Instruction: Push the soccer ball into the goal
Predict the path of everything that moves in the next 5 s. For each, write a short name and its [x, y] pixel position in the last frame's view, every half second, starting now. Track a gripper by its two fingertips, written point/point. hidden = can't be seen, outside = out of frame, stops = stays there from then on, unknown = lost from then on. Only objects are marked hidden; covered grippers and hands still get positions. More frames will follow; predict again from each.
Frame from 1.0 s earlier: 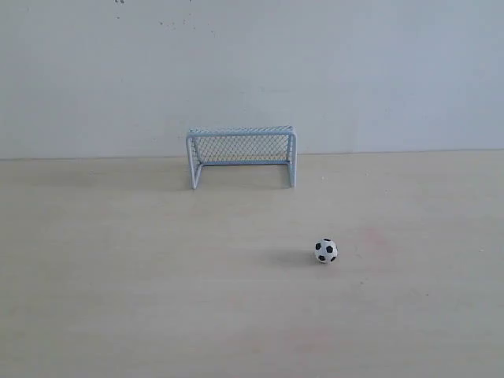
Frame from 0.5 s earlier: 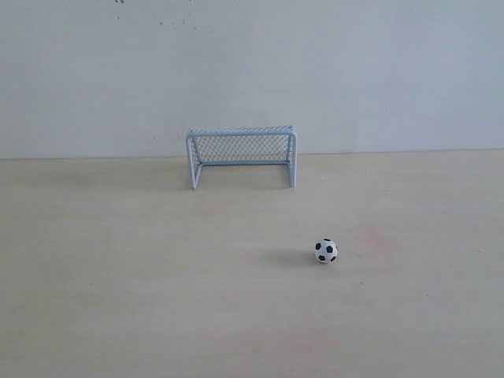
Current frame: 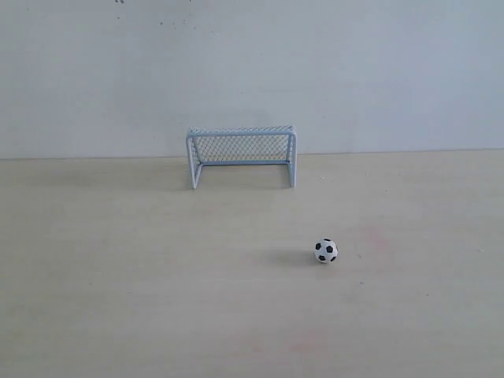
black and white soccer ball: [326, 251] [326, 251] [326, 251] [326, 251] [326, 251] [286, 210] [235, 176] [216, 174] [219, 183] [217, 191] [217, 202]
robot's right gripper: outside outside [436, 245]/[436, 244] [367, 266]/[367, 266] [349, 275]/[349, 275] [299, 205]/[299, 204] [343, 215]/[343, 215] [422, 373]/[422, 372] [424, 371]/[424, 370] [408, 200]/[408, 200] outside

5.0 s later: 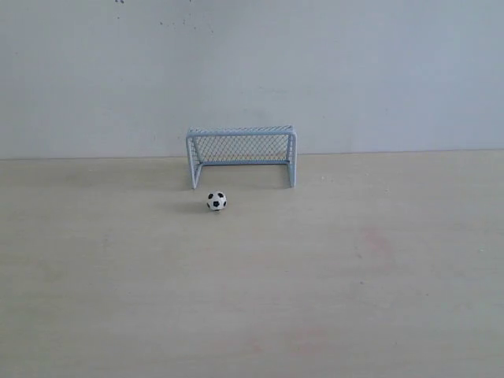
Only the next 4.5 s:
black and white soccer ball: [217, 202] [214, 213] [209, 228] [193, 243] [166, 259] [133, 281] [95, 310] hidden hidden hidden

